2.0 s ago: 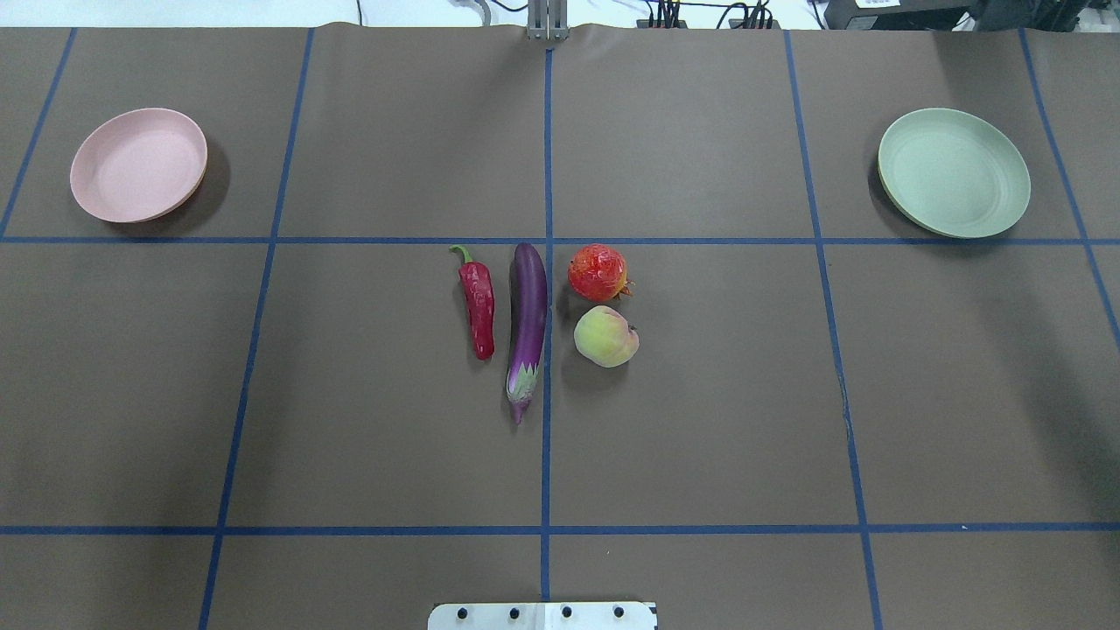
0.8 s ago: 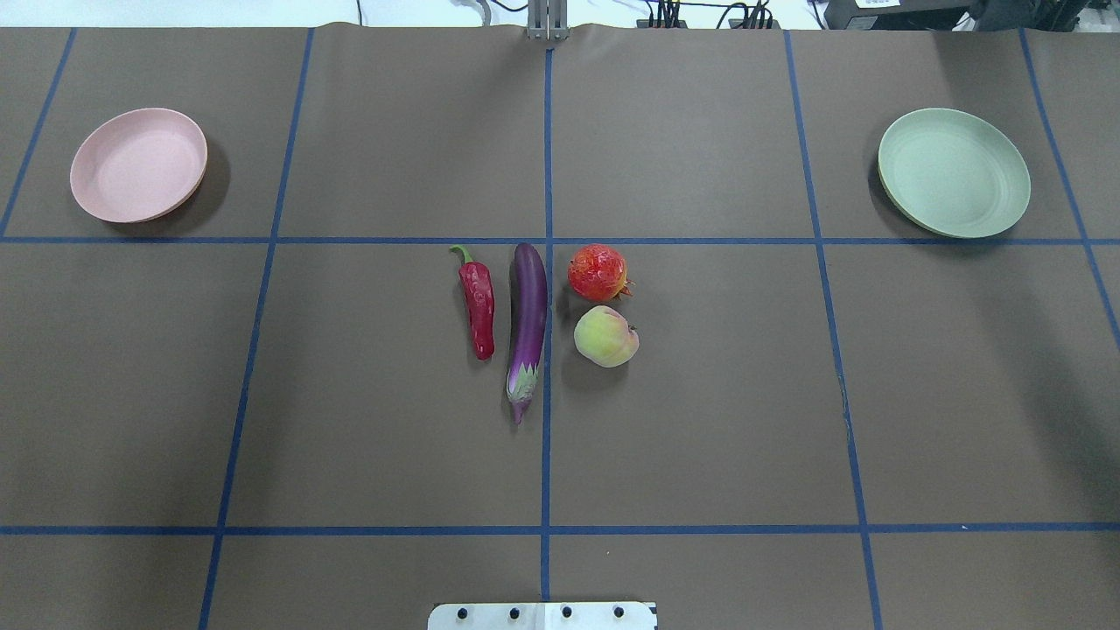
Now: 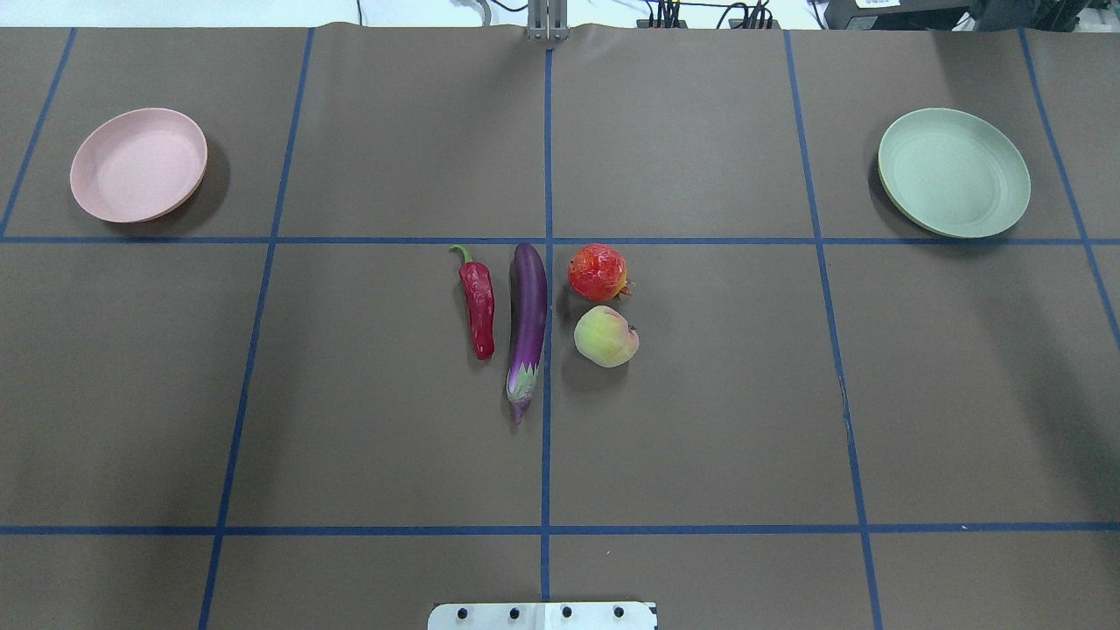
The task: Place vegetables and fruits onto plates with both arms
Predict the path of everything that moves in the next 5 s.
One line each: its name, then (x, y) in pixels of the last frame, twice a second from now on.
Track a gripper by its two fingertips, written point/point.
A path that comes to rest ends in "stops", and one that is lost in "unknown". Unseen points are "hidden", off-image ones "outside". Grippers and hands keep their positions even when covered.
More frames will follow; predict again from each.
robot's right gripper: outside outside outside (1099, 246)/outside (981, 241)/(1039, 245) (802, 230)/(864, 251) (662, 273)/(723, 303) (621, 287)/(673, 330) (606, 307)/(655, 350) (601, 316)/(649, 359) (591, 303)/(637, 350)

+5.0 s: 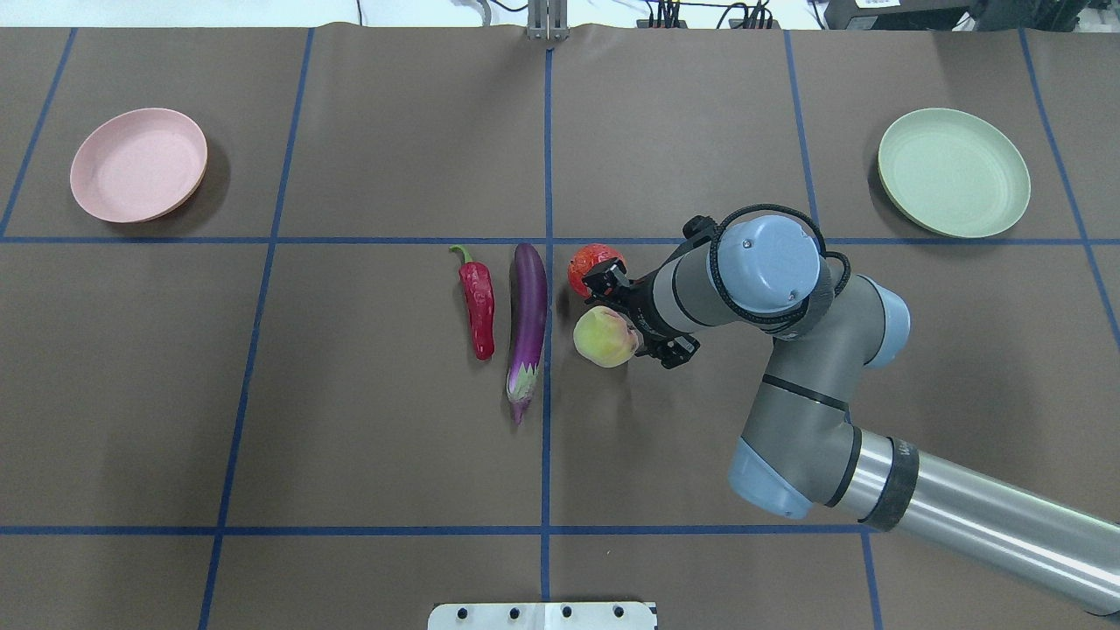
yellow-green peach: (607, 336) (607, 336) (601, 336) (614, 300) (734, 204) (884, 150) (942, 170) (997, 192) (999, 201) stops
red chili pepper: (478, 304) (478, 304) (478, 304) (478, 304) (478, 304) (478, 304) (478, 304) (478, 304) (478, 304) (464, 276) (367, 229)
robot's left gripper: outside outside outside outside/(50, 270) (204, 285)/(274, 268) (365, 308)/(432, 294) (420, 316)/(484, 306) (435, 317)/(497, 308) (457, 317)/(510, 310) (477, 302)/(496, 299) (363, 241)/(384, 238)
robot's right gripper: (591, 303)/(637, 349) (593, 307)/(638, 353) (587, 309)/(628, 351) (604, 273)/(643, 314) (722, 176)/(765, 215) (863, 131)/(910, 156) (955, 150)/(1005, 159) (979, 168)/(1039, 174) (975, 172)/(1035, 179) (953, 164)/(1011, 178) (828, 185)/(883, 214)

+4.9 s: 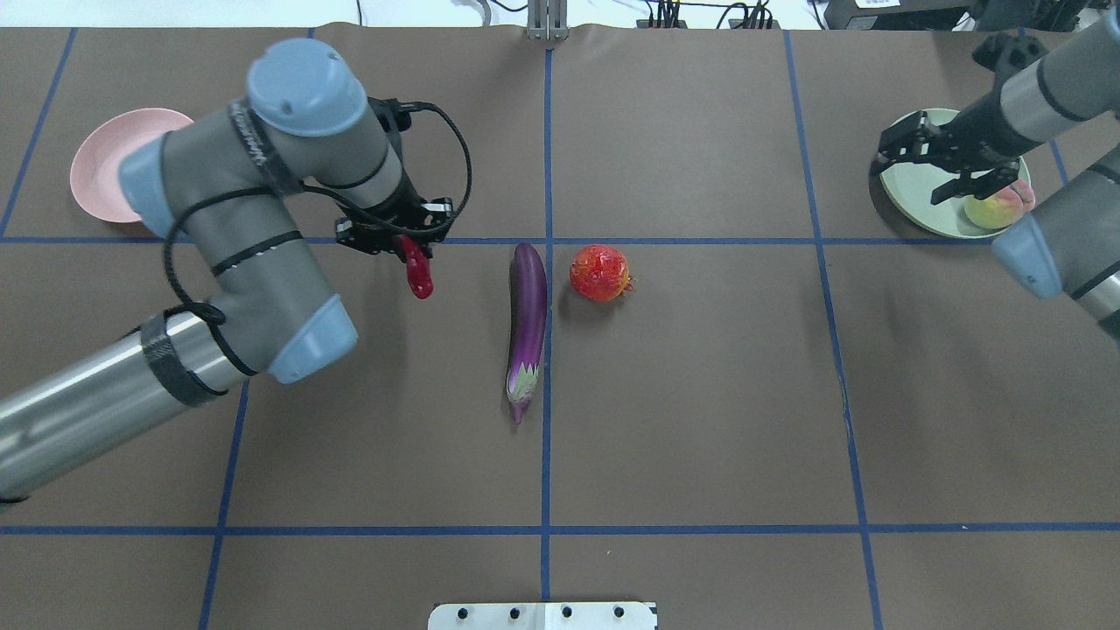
red pomegranate: (599, 273) (599, 273) (599, 273) (599, 273) (599, 273) (599, 273) (599, 273) (599, 273) (603, 268) (618, 243) (633, 219)
red chili pepper: (409, 241) (251, 196) (127, 156) (100, 138) (124, 138) (146, 142) stops
robot's left gripper: (408, 257)/(428, 254) (227, 199)/(248, 194) (121, 171)/(141, 167) (84, 145)/(106, 141) (66, 134)/(122, 122) (62, 132)/(129, 118) (63, 133)/(130, 119) (65, 130)/(133, 116) (71, 125)/(139, 110) (126, 125)/(190, 104) (250, 169)/(311, 144)
robot's right gripper: (872, 173)/(928, 199) (721, 226)/(774, 261) (657, 249)/(709, 288) (611, 253)/(661, 294) (589, 254)/(637, 297) (585, 257)/(633, 300) (579, 256)/(627, 299) (576, 256)/(624, 298) (575, 259)/(622, 301) (579, 257)/(617, 293) (608, 208)/(645, 246)

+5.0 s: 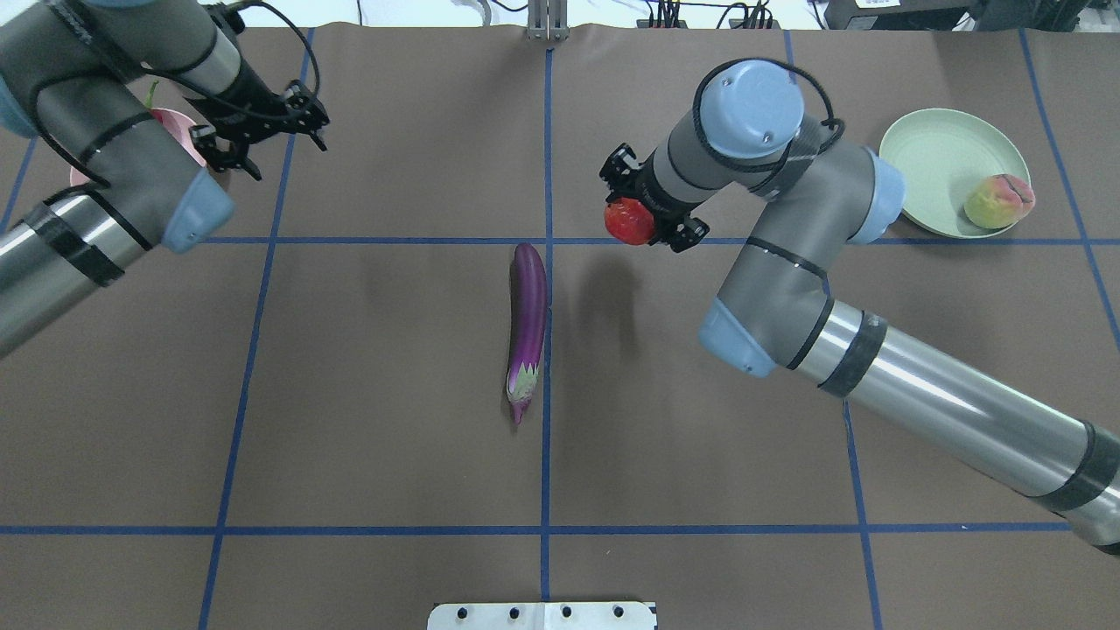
red pomegranate: (633, 217) (773, 146) (913, 112) (958, 121) (954, 130) (961, 141) stops
purple eggplant: (527, 327) (527, 327) (527, 327) (527, 327) (527, 327) (527, 327) (528, 319) (427, 228) (332, 206) (237, 187) (167, 174)
robot's left gripper: (260, 175)/(321, 149) (392, 248)/(453, 224) (466, 292)/(529, 274) (493, 313)/(556, 300) (498, 314)/(561, 310) (505, 329)/(554, 331) (519, 330)/(544, 330) (428, 240)/(454, 237) (249, 178)/(275, 171) (158, 173)/(184, 169) (137, 178)/(179, 175)
robot's right gripper: (613, 203)/(651, 241) (748, 129)/(791, 159) (897, 103)/(946, 122) (940, 122)/(994, 137) (941, 125)/(1004, 140) (929, 115)/(992, 131) (927, 103)/(990, 125) (956, 144)/(1022, 169) (975, 182)/(1043, 198) (974, 190)/(1042, 205) (972, 193)/(1039, 208)

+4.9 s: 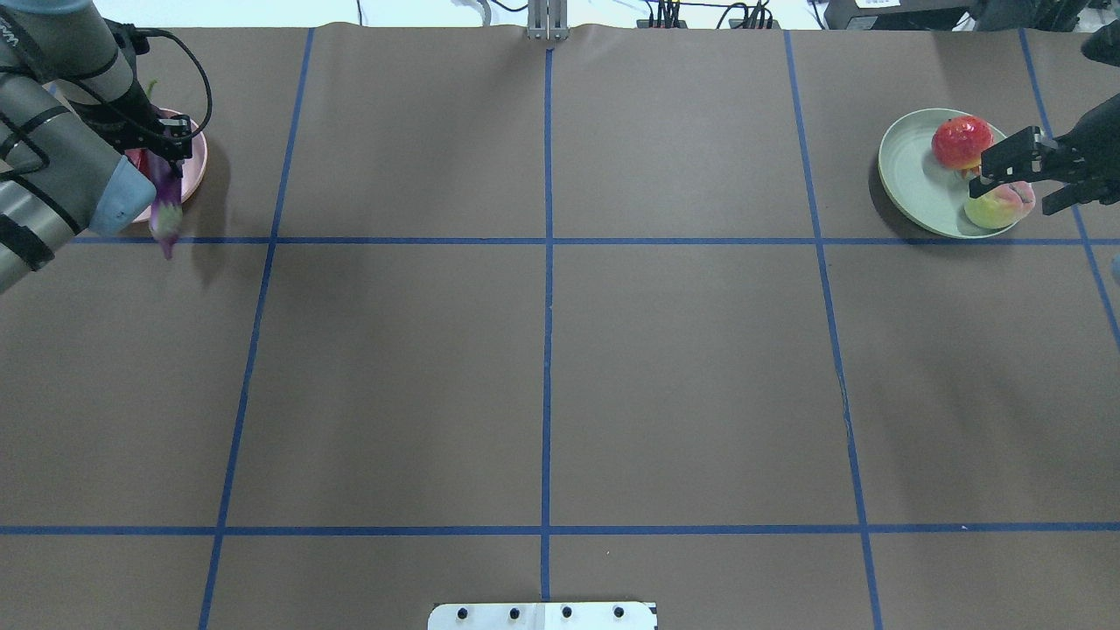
robot's left gripper: (144, 178)/(175, 176) (117, 156)/(186, 147) outside/(70, 142) outside outside outside outside outside outside stops
robot's right gripper: (972, 193)/(1040, 208) (972, 193)/(1039, 208) (997, 184)/(1065, 198) (1098, 199)/outside outside outside outside outside stops

